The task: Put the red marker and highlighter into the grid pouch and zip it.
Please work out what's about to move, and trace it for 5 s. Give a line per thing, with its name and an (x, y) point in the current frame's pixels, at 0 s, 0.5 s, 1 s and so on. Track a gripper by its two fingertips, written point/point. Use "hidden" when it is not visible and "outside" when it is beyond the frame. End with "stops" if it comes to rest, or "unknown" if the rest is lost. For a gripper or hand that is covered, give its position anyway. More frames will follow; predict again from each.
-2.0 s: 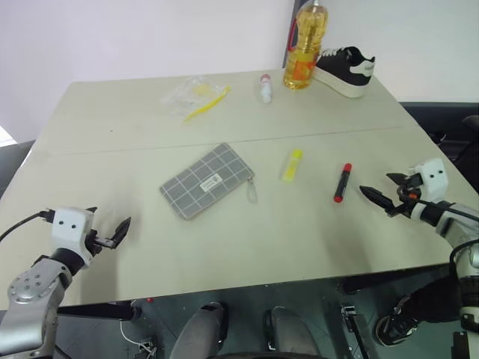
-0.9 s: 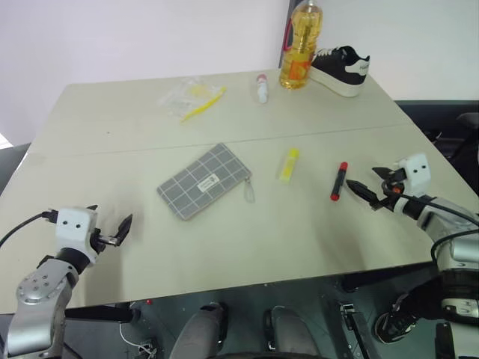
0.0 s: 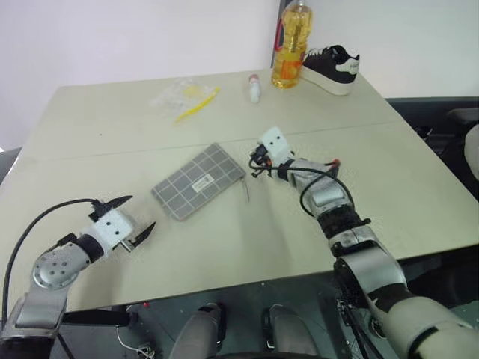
gray grid pouch: (198, 181) (196, 182) (191, 182) (189, 181) (200, 172) (218, 173) (225, 174) (233, 174) (251, 161) (248, 153) (210, 146)
left gripper: (133, 196)/(156, 221) (155, 185)/(168, 215) (165, 179)/(170, 213) (174, 188)/(177, 209) (175, 184)/(178, 192) (191, 187)/(197, 191) (198, 190)/(204, 193) (206, 188)/(211, 191) (228, 180)/(231, 185) (228, 168)/(232, 171) (191, 165)/(195, 168)
right gripper: (250, 156)/(255, 153) (234, 162)/(239, 157) (231, 166)/(235, 160) (231, 168)/(235, 162) (250, 151)/(255, 146) (261, 167)/(276, 152) (260, 166)/(271, 157) (257, 175)/(262, 171) (231, 188)/(234, 185) (223, 191)/(226, 188) (263, 167)/(279, 151)

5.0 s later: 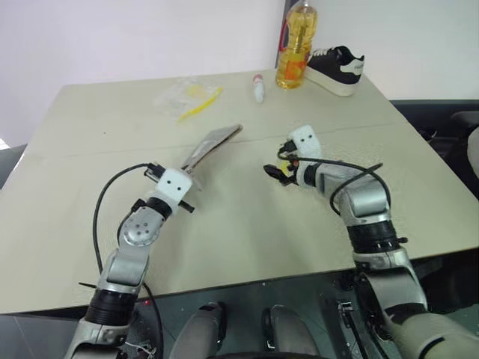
gray grid pouch: (210, 146) (211, 147) (222, 149) (230, 147) (231, 147) (232, 151) (230, 147) (231, 147) (237, 154) (242, 181) (248, 171)
yellow highlighter: (287, 164) (287, 164) (290, 127) (269, 145) (266, 147) (277, 144) (274, 146) (273, 147) (271, 161) (264, 187) (260, 169)
left gripper: (191, 165)/(195, 168) (192, 165)/(196, 168) (199, 166)/(203, 169) (204, 164)/(208, 168) (204, 164)/(209, 168) (204, 164)/(209, 168) (203, 163)/(208, 167) (204, 164)/(209, 168) (210, 169)/(213, 174) (227, 189)/(226, 194) (222, 178)/(223, 183)
right gripper: (263, 167)/(279, 151) (278, 169)/(292, 165) (293, 144)/(301, 138) (272, 159)/(283, 148) (269, 161)/(280, 150) (278, 158)/(289, 148) (277, 159)/(287, 149) (275, 161)/(286, 150) (276, 173)/(284, 161) (266, 194)/(268, 182) (278, 181)/(289, 152)

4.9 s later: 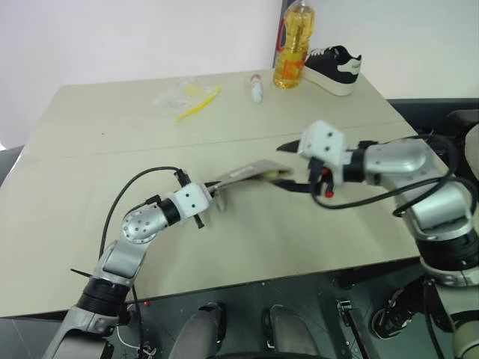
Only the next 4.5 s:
gray grid pouch: (249, 175) (243, 153) (244, 155) (249, 159) (254, 162) (259, 162) (263, 158) (265, 138) (261, 150) (251, 165)
yellow highlighter: (261, 174) (254, 150) (254, 153) (260, 156) (265, 160) hidden hidden hidden hidden hidden
red and black marker: (334, 179) (335, 179) (341, 173) (313, 171) (285, 168) hidden hidden hidden hidden hidden
left gripper: (222, 181)/(224, 186) (219, 165)/(222, 169) (219, 165)/(222, 170) (221, 168)/(224, 173) (223, 171)/(226, 177) (228, 173)/(232, 177) (233, 173)/(237, 176) (241, 156)/(246, 158) (240, 163)/(244, 164) (224, 175)/(229, 177)
right gripper: (267, 181)/(275, 150) (322, 182)/(341, 160) (337, 178)/(341, 168) (314, 177)/(318, 168) (290, 175)/(295, 167) (280, 167)/(288, 147) (269, 156)/(281, 120) (244, 178)/(258, 158) (259, 159)/(265, 153) (303, 149)/(306, 146)

